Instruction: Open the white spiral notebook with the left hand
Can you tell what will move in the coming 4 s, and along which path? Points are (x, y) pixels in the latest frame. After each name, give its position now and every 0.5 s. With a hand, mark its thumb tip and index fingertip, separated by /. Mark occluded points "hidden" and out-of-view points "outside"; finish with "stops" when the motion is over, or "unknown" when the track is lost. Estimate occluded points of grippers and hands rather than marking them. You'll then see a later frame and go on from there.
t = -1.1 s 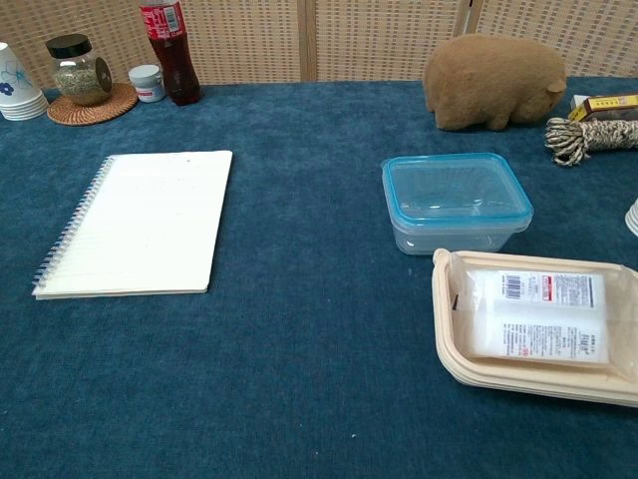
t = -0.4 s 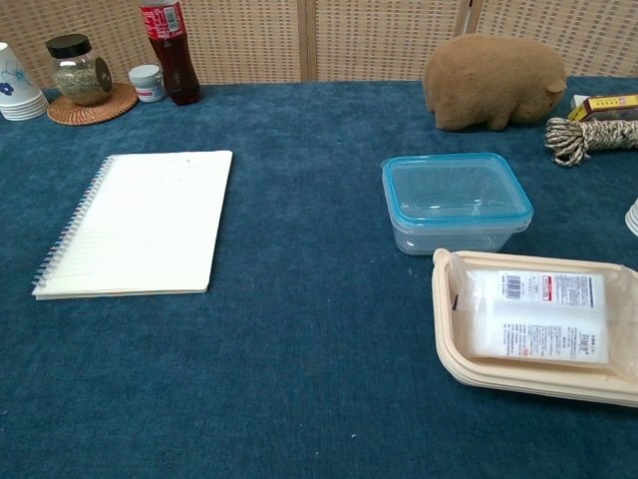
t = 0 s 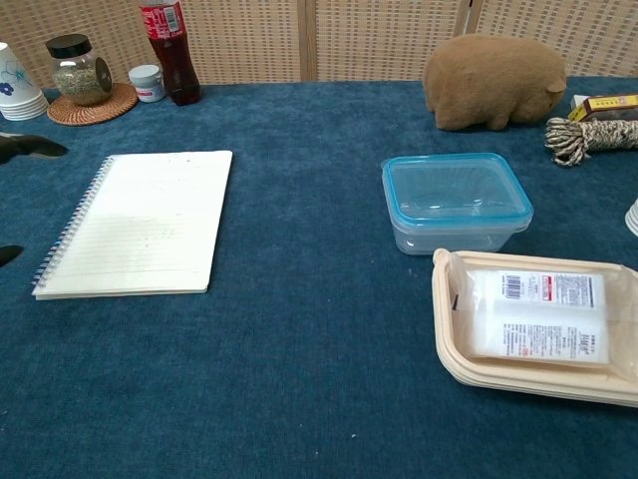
white spiral notebook: (143, 226) (143, 226) (143, 226) (143, 226) (132, 218) (122, 203) (90, 188) (96, 209) (96, 209)
left robot hand: (22, 249)/(68, 151) (184, 281)/(206, 203) (201, 290)/(235, 208) (209, 294)/(239, 215) (189, 271)/(210, 188) (137, 207)/(135, 106) outside outside outside

